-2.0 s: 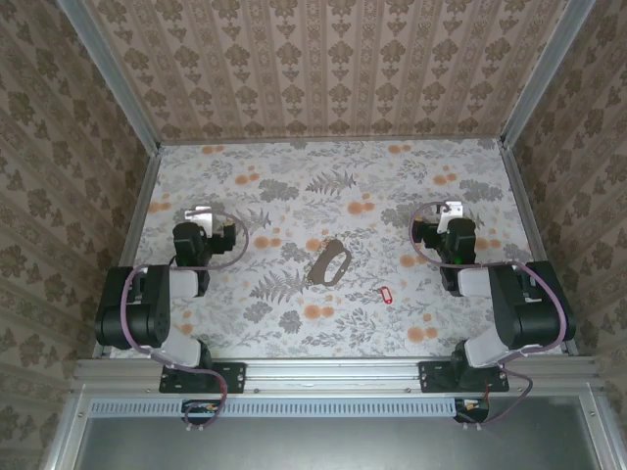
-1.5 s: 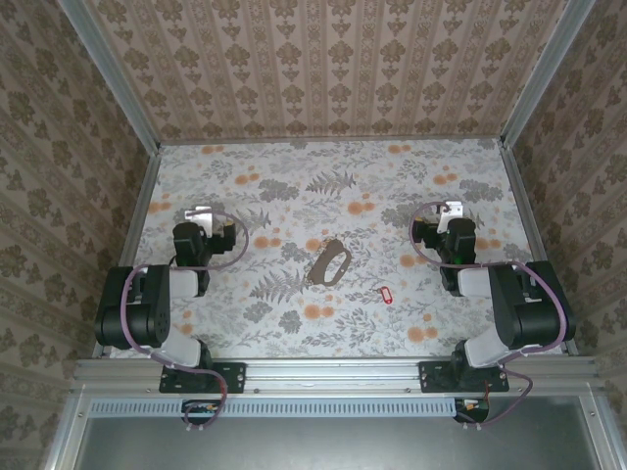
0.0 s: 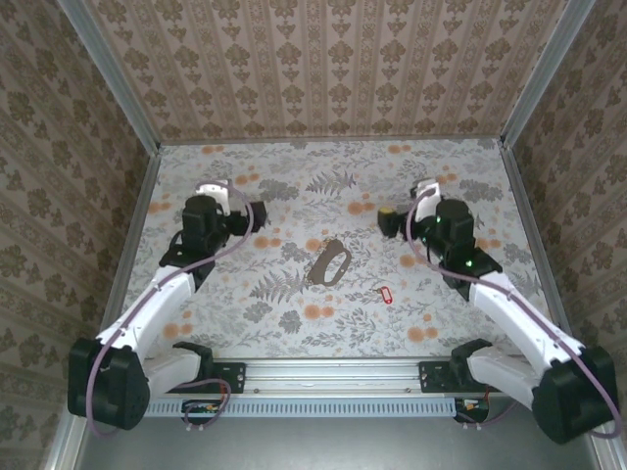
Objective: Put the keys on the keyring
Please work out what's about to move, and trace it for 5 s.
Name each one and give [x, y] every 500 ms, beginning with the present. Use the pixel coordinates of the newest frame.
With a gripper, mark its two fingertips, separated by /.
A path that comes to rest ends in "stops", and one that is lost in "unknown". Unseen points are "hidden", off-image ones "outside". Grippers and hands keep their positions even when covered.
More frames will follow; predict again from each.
metal key holder plate with rings: [329, 262] [329, 262] [329, 262] [329, 262] [329, 262] [329, 262] [329, 262] [330, 262] [328, 265] [322, 270] [317, 276]
robot's left gripper: [224, 204]/[258, 203] [252, 240]/[281, 242] [263, 240]/[291, 244] [287, 255]/[310, 261] [300, 275]/[318, 277] [308, 276]/[321, 277] [310, 278]/[324, 278] [308, 274]/[320, 274] [307, 273]/[319, 274] [304, 273]/[316, 274] [299, 263]/[309, 265]
robot's right gripper: [382, 209]/[417, 198] [351, 252]/[368, 243] [344, 232]/[357, 227] [340, 231]/[350, 227] [337, 233]/[347, 229] [334, 236]/[343, 233] [336, 241]/[344, 239] [339, 242]/[342, 241] [337, 243]/[341, 241] [337, 242]/[338, 242] [330, 252]/[330, 251]

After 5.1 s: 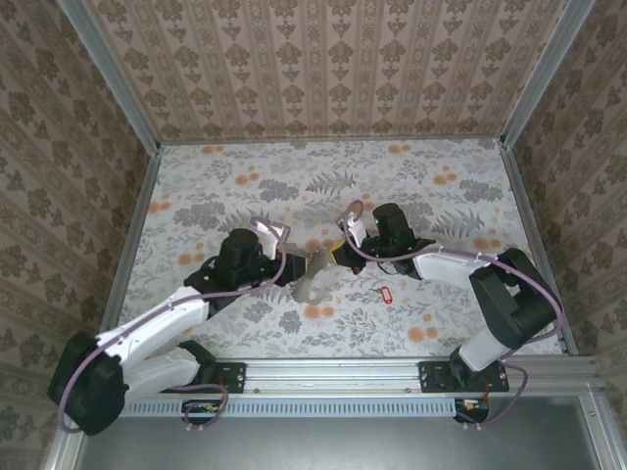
metal key holder plate with rings: [315, 277] [317, 281] [318, 285] [313, 290] [318, 293] [319, 300] [324, 308] [322, 314] [323, 314] [325, 312] [328, 306]
robot's left gripper: [298, 257]/[307, 261] [298, 255]/[306, 264] [308, 260]/[315, 270] [315, 266]/[316, 268] [315, 269]/[315, 269] [318, 278]/[318, 279] [324, 284]/[324, 284] [326, 290]/[326, 290] [328, 293]/[328, 293] [327, 291]/[327, 294] [315, 279]/[317, 297]
robot's right gripper: [329, 253]/[329, 252] [322, 260]/[322, 260] [319, 266]/[319, 265] [318, 268]/[318, 267] [319, 270]/[319, 270] [332, 285]/[332, 272] [339, 303]/[340, 286] [335, 298]/[336, 288] [329, 296]/[329, 286] [329, 293]/[329, 292] [331, 291]/[331, 290]

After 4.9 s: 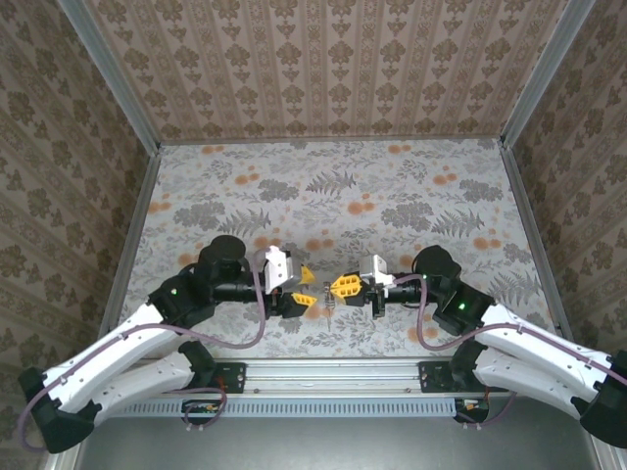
robot's left gripper: [314, 280]/[316, 300] [323, 278]/[324, 290] [323, 278]/[323, 286] [323, 285]/[323, 285] [323, 284]/[323, 284] [322, 293]/[322, 293] [322, 294]/[322, 294] [313, 284]/[314, 293] [320, 278]/[321, 288] [324, 276]/[324, 285] [326, 280]/[327, 281]
robot's right gripper: [331, 290]/[331, 289] [332, 288]/[332, 286] [331, 286]/[331, 285] [330, 288]/[331, 280] [341, 294]/[344, 276] [331, 299]/[332, 285] [326, 296]/[326, 291] [330, 291]/[330, 290] [329, 281]/[329, 280] stops

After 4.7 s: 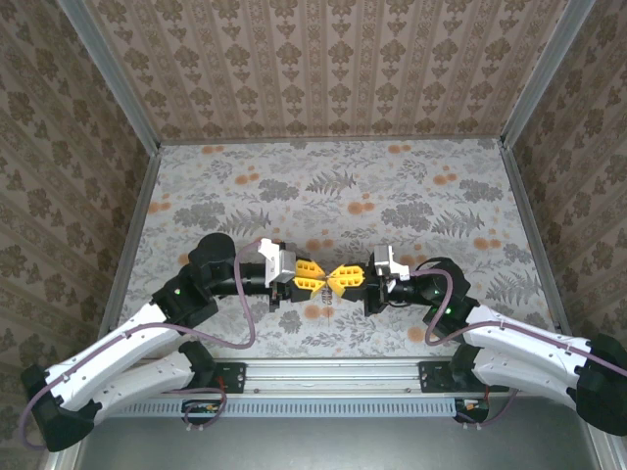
robot's left gripper: [324, 276]/[325, 284] [327, 282]/[327, 282] [328, 288]/[328, 288] [329, 290]/[329, 290] [328, 289]/[328, 290] [332, 279]/[332, 288] [332, 283]/[332, 284] [323, 279]/[323, 280] [319, 285]/[319, 285] stops
robot's right gripper: [329, 280]/[329, 279] [329, 285]/[330, 279] [345, 290]/[348, 278] [335, 297]/[336, 287] [331, 290]/[332, 289] [335, 288]/[335, 287] [335, 293]/[337, 277] [366, 278]/[384, 260] [382, 282]/[402, 277] [379, 298]/[398, 295] [376, 296]/[390, 294]

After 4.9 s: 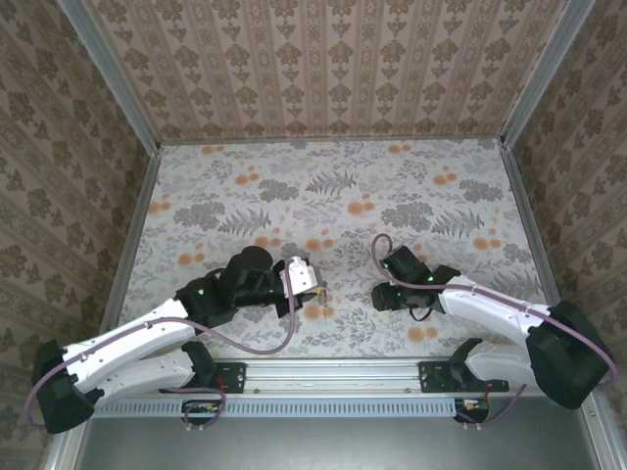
metal key holder plate with rings: [323, 307] [324, 306] [325, 305] [325, 305] [323, 306] [323, 306] [323, 308] [317, 308] [310, 307] [309, 307] [315, 307]
key with red tag: hidden hidden [385, 294] hidden hidden [373, 271] [356, 284] hidden [354, 306] [355, 298] [343, 301]
robot's left gripper: [320, 286]/[320, 286] [320, 287]/[320, 287] [320, 287]/[320, 287] [321, 288]/[321, 288] [321, 288]/[321, 288] [320, 289]/[320, 289] [318, 291]/[318, 291] [313, 290]/[313, 290] [305, 288]/[305, 288] stops
robot's right gripper: [377, 299]/[393, 296] [373, 290]/[383, 288] [375, 289]/[381, 287] [376, 286]/[384, 284] [378, 279]/[381, 279] [379, 277]/[379, 277] [355, 286]/[355, 286] [349, 286]/[349, 285] [363, 299]/[364, 299] [359, 297]/[360, 297] [348, 298]/[348, 297]

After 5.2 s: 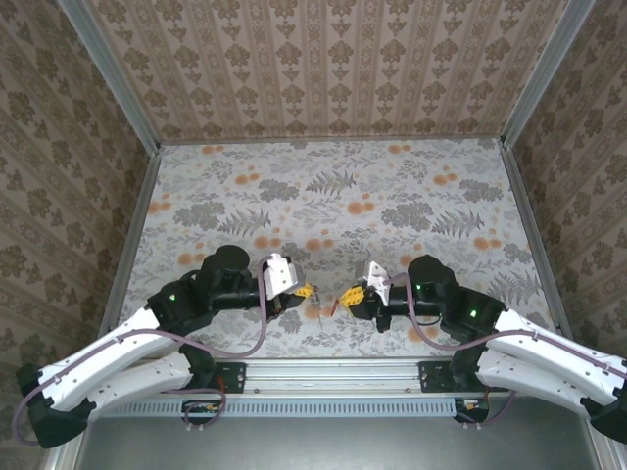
metal key holder plate with rings: [317, 307] [319, 311] [320, 314] [319, 315] [318, 315] [318, 315] [318, 315] [318, 316] [318, 322] [317, 328] [316, 329]
key with red tag: [335, 306] [330, 308] [324, 308] [321, 307] [320, 306] [319, 306] [319, 304] [319, 303] [318, 308] [317, 313] [317, 318]
robot's left gripper: [310, 291]/[310, 291] [315, 294]/[315, 294] [316, 297]/[316, 297] [316, 297]/[316, 297] [316, 297]/[316, 297] [315, 297]/[315, 297] [315, 298]/[315, 298] [314, 297]/[314, 298] [312, 297]/[312, 297] [312, 302]/[312, 302] [312, 305]/[312, 306]
robot's right gripper: [341, 302]/[341, 301] [331, 300]/[331, 300] [326, 306]/[326, 305] [323, 301]/[324, 300] [324, 299]/[324, 298] [323, 298]/[323, 297] [323, 297]/[324, 296] [324, 292]/[325, 291] [323, 293]/[326, 286] [334, 300]/[339, 282] [319, 309]/[318, 295]

